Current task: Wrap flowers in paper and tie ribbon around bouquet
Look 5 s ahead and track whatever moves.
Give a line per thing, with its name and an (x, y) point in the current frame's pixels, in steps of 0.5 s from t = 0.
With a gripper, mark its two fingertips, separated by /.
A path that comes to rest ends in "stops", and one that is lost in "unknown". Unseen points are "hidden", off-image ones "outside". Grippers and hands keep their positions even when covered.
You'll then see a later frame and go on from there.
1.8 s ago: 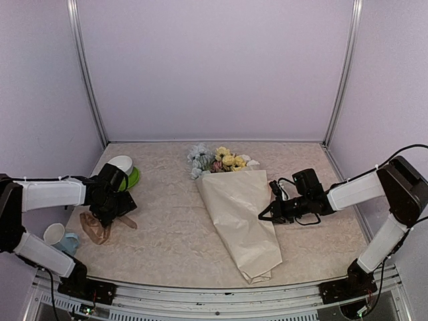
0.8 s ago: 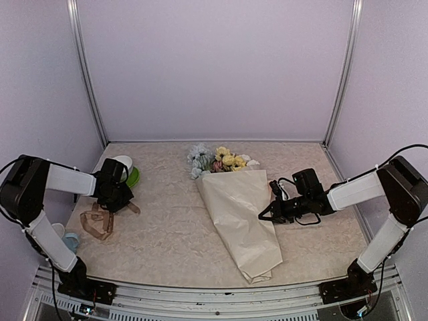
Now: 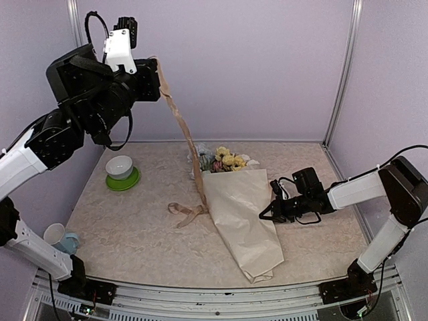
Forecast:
paper-wrapped flower bouquet: (237, 207) (236, 205) (234, 203) (229, 197) (225, 191) (224, 190) (223, 191) (223, 196) (223, 199) stops
tan satin ribbon: (188, 159) (146, 178) (112, 194) hidden hidden (224, 242) (215, 227) (206, 219) (204, 219) stops
robot's left gripper: (156, 63)/(156, 63) (37, 66)/(37, 65) (190, 78)/(191, 79) (263, 235)/(263, 235) (288, 257)/(288, 258) (287, 196)/(292, 209) (297, 218)/(299, 255) (189, 180)/(201, 183) (122, 225)/(138, 220) (136, 221)/(144, 218) (140, 225)/(140, 225)
robot's right gripper: (260, 216)/(260, 216) (260, 215)/(260, 215) (258, 207)/(258, 208) (252, 197)/(252, 197) (243, 188)/(243, 188) (239, 179)/(239, 179) (241, 187)/(242, 187) (242, 198)/(243, 198) (241, 201)/(241, 201) stops

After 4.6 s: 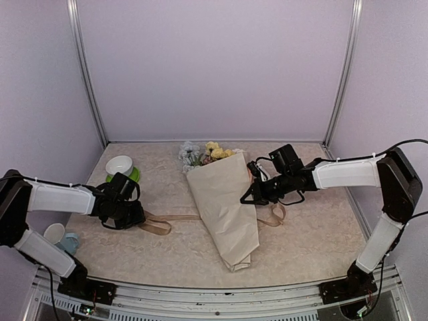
tan satin ribbon: (204, 219) (205, 214) (207, 210) (214, 216) (223, 224) (223, 223) (223, 223) (227, 219) (230, 216) (221, 222) (212, 227)
robot's left gripper: (138, 221)/(145, 219) (141, 226)/(141, 226) (171, 179)/(171, 179) (230, 177)/(230, 177) (231, 218)/(231, 218) stops
robot's right gripper: (241, 201)/(241, 201) (241, 201)/(241, 201) (241, 202)/(241, 202) (237, 208)/(237, 208) (238, 216)/(239, 217) (258, 201)/(267, 202) (272, 217)/(275, 217) (318, 146)/(318, 146) (237, 166)/(237, 166) (194, 234)/(194, 234) (200, 234)/(209, 216)

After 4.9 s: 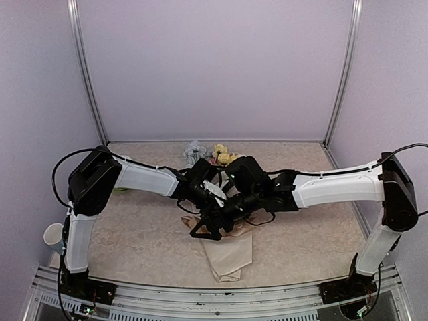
tan satin ribbon: (214, 227) (207, 229) (211, 226) (211, 227) (212, 233) (213, 236) (213, 236) (215, 236) (214, 228) (211, 218) hidden
robot's left gripper: (233, 218)/(233, 218) (233, 218)/(233, 218) (229, 206)/(229, 206) (223, 193)/(223, 193) (221, 255)/(224, 269) (232, 214)/(239, 230) (225, 229)/(230, 242) (226, 239)/(226, 239) (225, 221)/(225, 221) (217, 201)/(217, 201) (218, 233)/(218, 234)
robot's right gripper: (191, 235)/(201, 219) (224, 225)/(230, 220) (237, 239)/(241, 238) (234, 238)/(239, 237) (235, 237)/(240, 236) (235, 237)/(240, 236) (235, 236)/(240, 235) (237, 234)/(241, 234) (236, 224)/(240, 224) (238, 220)/(242, 220) (237, 220)/(242, 221)

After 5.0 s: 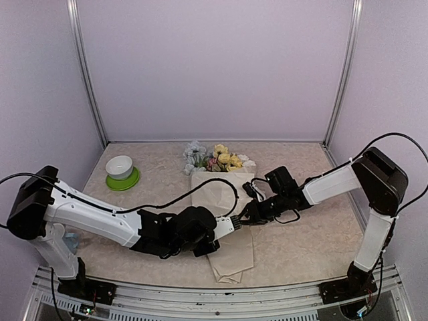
tan satin ribbon: hidden hidden (204, 243) (204, 243) (205, 238) (205, 233) (207, 232) (210, 230) stops
robot's left gripper: (218, 230)/(218, 231) (214, 248)/(217, 260) (202, 208)/(211, 219) (211, 226)/(220, 236) (220, 223)/(220, 224) (227, 199)/(227, 199) (231, 201)/(231, 201) (231, 201)/(231, 201) (232, 200)/(232, 200) (201, 179)/(216, 187) (177, 244)/(192, 257)
robot's right gripper: (237, 220)/(242, 221) (238, 222)/(242, 222) (238, 222)/(242, 222) (238, 222)/(242, 222) (238, 222)/(242, 222) (238, 222)/(243, 222) (240, 217)/(249, 216) (236, 202)/(240, 204) (230, 207)/(235, 209) (233, 210)/(233, 210) (233, 210)/(233, 210)

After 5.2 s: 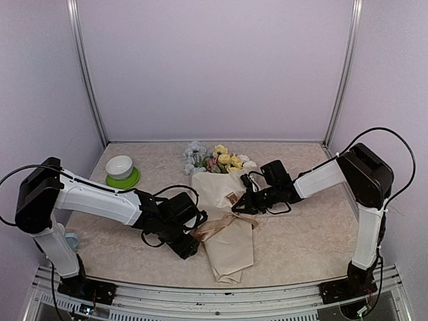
tan satin ribbon: (211, 227) (213, 225) (214, 224) (215, 223) (216, 222) (216, 220) (219, 217) (222, 214) stops
robot's left gripper: (181, 240)/(195, 253) (190, 242)/(190, 242) (176, 231)/(190, 246) (184, 229)/(197, 241) (191, 229)/(194, 232) (185, 237)/(185, 237) (189, 236)/(189, 236) (195, 229)/(195, 229) (191, 237)/(191, 237) (189, 234)/(189, 234) (186, 229)/(187, 229)
robot's right gripper: (233, 210)/(233, 210) (233, 210)/(233, 210) (233, 210)/(233, 210) (233, 210)/(233, 210) (233, 210)/(233, 210) (236, 208)/(236, 208) (247, 202)/(247, 202) (263, 200)/(263, 201) (268, 198)/(268, 199) (268, 196)/(269, 196) (264, 188)/(264, 188)

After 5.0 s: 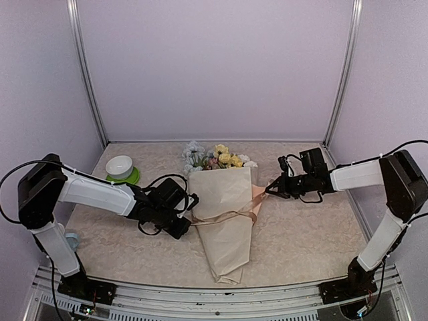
paper-wrapped flower bouquet: (223, 206) (225, 204) (221, 199) (224, 198) (226, 197) (226, 197) (226, 197) (224, 200) stops
tan satin ribbon: (224, 215) (226, 202) (227, 212) (230, 209) (233, 206) (234, 206) (234, 205) (244, 198) (232, 205) (227, 207) (222, 213)
robot's left gripper: (186, 230)/(186, 230) (167, 207)/(168, 207) (131, 208)/(131, 208) (138, 207)/(138, 207) (176, 178)/(176, 178) (203, 175)/(203, 175) (207, 174)/(207, 174) (207, 176)/(207, 176) (206, 175)/(206, 175) (205, 175)/(206, 175) (165, 181)/(187, 193)
robot's right gripper: (266, 190)/(266, 190) (303, 169)/(303, 170) (347, 207)/(347, 208) (350, 205)/(350, 205) (310, 157)/(310, 157) (269, 194)/(272, 194) (261, 187)/(285, 182) (296, 149)/(326, 143) (258, 202)/(278, 185) (237, 204)/(252, 190) (241, 229)/(253, 221)

